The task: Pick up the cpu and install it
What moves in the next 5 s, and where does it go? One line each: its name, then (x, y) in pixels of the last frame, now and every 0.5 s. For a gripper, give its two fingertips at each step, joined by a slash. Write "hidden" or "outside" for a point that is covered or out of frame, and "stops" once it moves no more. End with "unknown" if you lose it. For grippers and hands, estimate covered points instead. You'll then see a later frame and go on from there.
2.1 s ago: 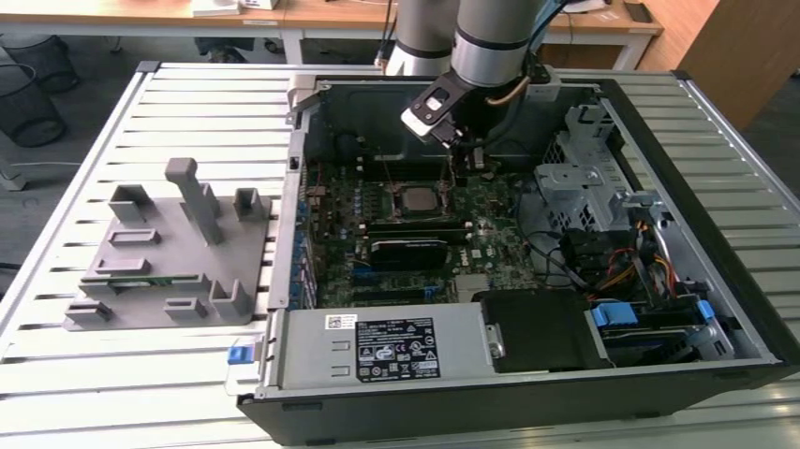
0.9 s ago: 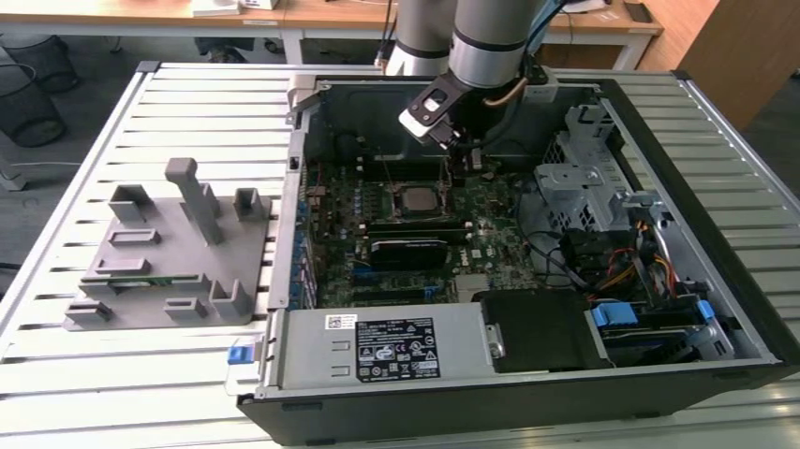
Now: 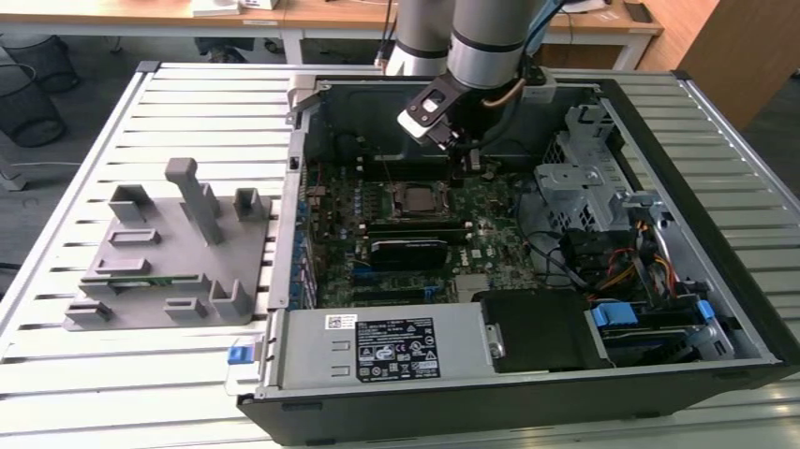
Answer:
gripper: (453, 189)/(453, 189) (452, 190)/(451, 189) (450, 190)/(450, 190) (447, 191)/(447, 191) (441, 192)/(441, 192) (427, 194)/(427, 194) (412, 194)/(412, 194) (406, 196)/(406, 195) (404, 198)/(404, 198) stops

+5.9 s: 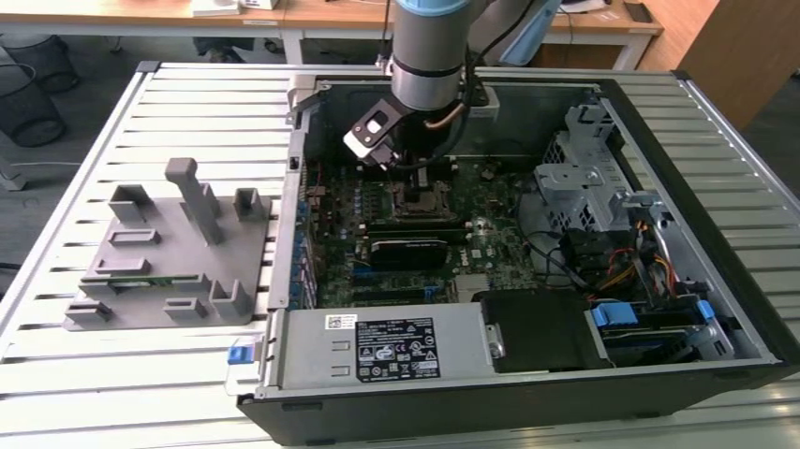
gripper: (411, 203)/(411, 203) (412, 198)/(412, 198) (414, 197)/(414, 197) (418, 197)/(418, 197) (419, 197)/(419, 197) (420, 197)/(420, 196) (420, 196)/(420, 196) (420, 194)/(420, 193) (421, 191)/(421, 190) (422, 188)/(421, 188) (423, 183)/(423, 183)

